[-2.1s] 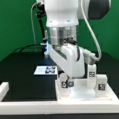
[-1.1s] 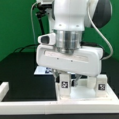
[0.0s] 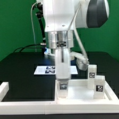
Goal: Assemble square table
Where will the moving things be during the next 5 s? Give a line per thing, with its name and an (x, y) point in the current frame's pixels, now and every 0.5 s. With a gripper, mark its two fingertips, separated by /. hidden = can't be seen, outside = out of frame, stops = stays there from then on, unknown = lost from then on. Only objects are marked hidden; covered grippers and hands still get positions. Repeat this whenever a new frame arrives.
white table leg with tags: (63, 86) (63, 87) (63, 87) (63, 87) (63, 87) (64, 87) (63, 87) (64, 87) (64, 87) (65, 87) (65, 87)
white square tabletop with legs: (81, 91) (81, 91) (81, 91) (81, 91) (81, 91) (82, 91) (81, 91) (81, 91) (81, 91) (81, 91) (83, 90)
gripper: (63, 85)/(64, 88) (67, 85)/(64, 89) (63, 83)/(71, 89) (56, 84)/(74, 87) (60, 85)/(70, 87) (62, 85)/(65, 88) (65, 86)/(63, 89) (67, 84)/(73, 90) (63, 84)/(76, 89) (58, 84)/(76, 88) (63, 85)/(70, 87)

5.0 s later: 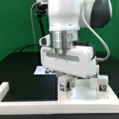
gripper: (63, 85)/(70, 87) (65, 85)/(67, 88) (67, 85)/(65, 89) (66, 84)/(75, 89) (59, 84)/(77, 88) (62, 85)/(70, 88) (62, 85)/(65, 88) (65, 85)/(62, 88) (66, 84)/(65, 89) (62, 84)/(72, 89) (56, 85)/(75, 88)

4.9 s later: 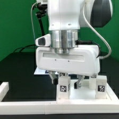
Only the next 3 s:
gripper: (57, 85)/(75, 88) (60, 86)/(70, 88) (60, 85)/(66, 88) (63, 84)/(62, 88) (64, 84)/(60, 88) (67, 81)/(59, 87) (72, 61)/(61, 66)

